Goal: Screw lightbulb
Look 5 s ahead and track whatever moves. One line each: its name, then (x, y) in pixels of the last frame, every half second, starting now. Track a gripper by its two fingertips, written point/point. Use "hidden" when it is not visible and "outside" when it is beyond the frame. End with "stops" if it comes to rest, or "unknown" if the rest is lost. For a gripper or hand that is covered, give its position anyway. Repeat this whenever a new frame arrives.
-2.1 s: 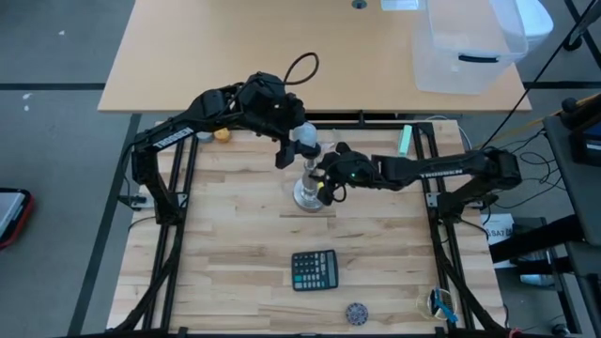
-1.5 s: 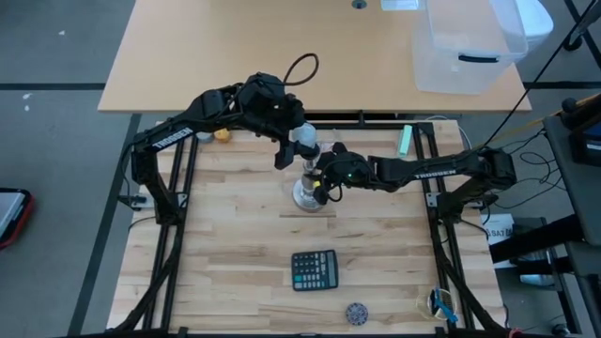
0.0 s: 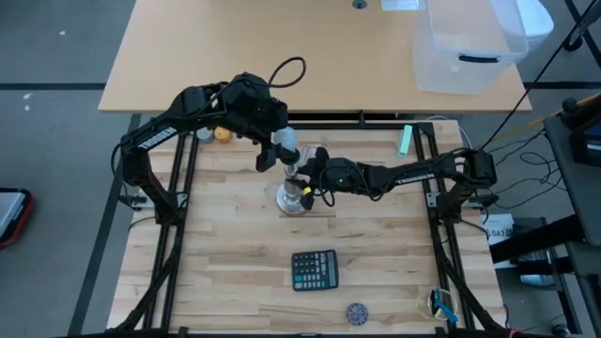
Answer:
white lightbulb: (286, 141) (281, 145) (282, 146) (292, 147) (293, 147) (297, 147) (299, 148) (299, 148) (291, 136) (262, 136) (273, 135)
robot's left gripper: (298, 140)/(299, 157) (293, 143)/(294, 161) (295, 142)/(295, 161) (296, 141)/(296, 162) (297, 143)/(296, 163) (298, 146)/(297, 160) (297, 148)/(296, 160) (300, 148)/(298, 160) (303, 140)/(301, 153) (274, 134)/(274, 147) (289, 134)/(289, 146)

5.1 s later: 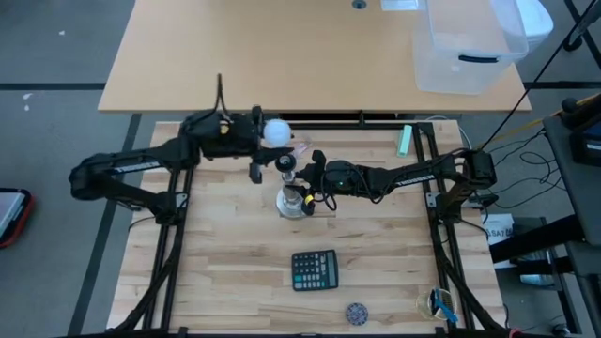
white lightbulb: (277, 134) (280, 141) (282, 145) stops
robot's left gripper: (294, 136)/(294, 147) (298, 146)/(298, 156) stops
robot's right gripper: (284, 183)/(287, 175) (284, 183)/(287, 175) (284, 183)/(287, 175) (284, 185)/(287, 174) (284, 186)/(287, 174) (292, 182)/(295, 169) (314, 171)/(317, 157) (311, 149)/(315, 133) (290, 135)/(291, 131) (286, 123)/(286, 123) (285, 121)/(285, 121)

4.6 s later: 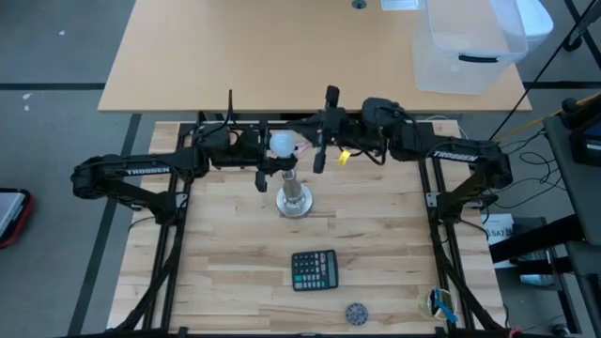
robot's right gripper: (287, 122)/(287, 122) (281, 120)/(281, 120) (277, 125)/(277, 125) (279, 130)/(279, 130) (279, 133)/(279, 133) (280, 135)/(280, 135) (281, 135)/(281, 135) (282, 137)/(282, 137) (283, 139)/(283, 139) stops

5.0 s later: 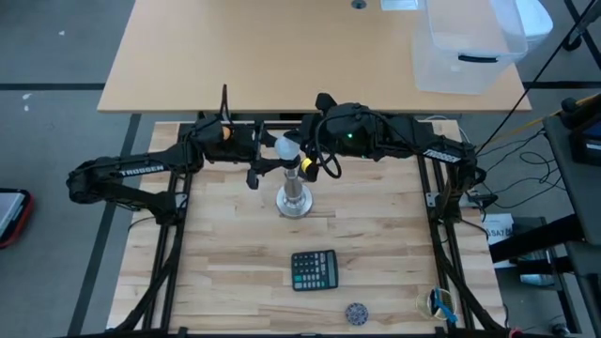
robot's left gripper: (291, 141)/(290, 157) (290, 137)/(289, 152) (290, 137)/(289, 152) (290, 139)/(288, 154) (290, 138)/(289, 154) (290, 139)/(288, 154) (290, 140)/(288, 155) (291, 145)/(288, 161) (291, 145)/(289, 160) (291, 140)/(290, 160) (276, 137)/(275, 159)
robot's right gripper: (286, 141)/(286, 141) (288, 140)/(288, 140) (288, 141)/(288, 141) (285, 137)/(285, 136) (279, 132)/(279, 131) (286, 119)/(286, 117) (335, 114)/(335, 112) (341, 129)/(341, 129) (328, 151)/(328, 151) (315, 149)/(316, 148) (308, 141)/(308, 141)

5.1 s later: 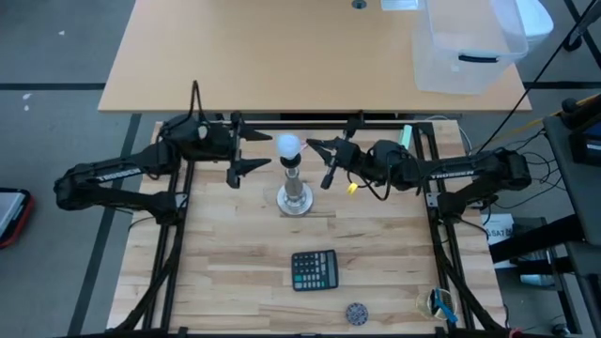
robot's left gripper: (273, 138)/(272, 159) (272, 149)/(272, 149) (277, 157)/(277, 157) (279, 152)/(279, 152) (279, 151)/(279, 151) (279, 152)/(279, 152) (279, 149)/(279, 149) (278, 143)/(278, 143) (271, 133)/(271, 133) (280, 159)/(280, 159) (281, 150)/(281, 150)
robot's right gripper: (307, 140)/(307, 140) (308, 133)/(308, 133) (308, 133)/(308, 133) (308, 133)/(308, 133) (312, 112)/(312, 112) (299, 124)/(299, 124) (297, 134)/(297, 134) stops

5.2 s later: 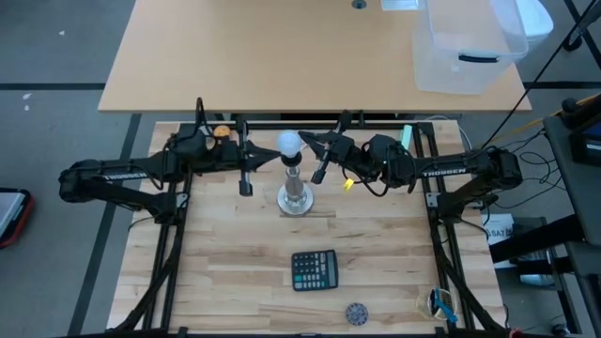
white lightbulb: (289, 145) (289, 141) (287, 138) (285, 135) (285, 133) stops
robot's left gripper: (281, 150)/(281, 150) (280, 142)/(280, 142) (278, 131)/(278, 131) (269, 134)/(269, 134) (274, 144)/(274, 144) stops
robot's right gripper: (298, 135)/(298, 135) (299, 138)/(299, 138) (296, 149)/(296, 149) (300, 149)/(300, 149) (305, 125)/(305, 125) (298, 112)/(298, 112) (293, 116)/(293, 116) (292, 123)/(292, 123) (291, 134)/(291, 134) (292, 140)/(292, 140) (303, 113)/(303, 113)

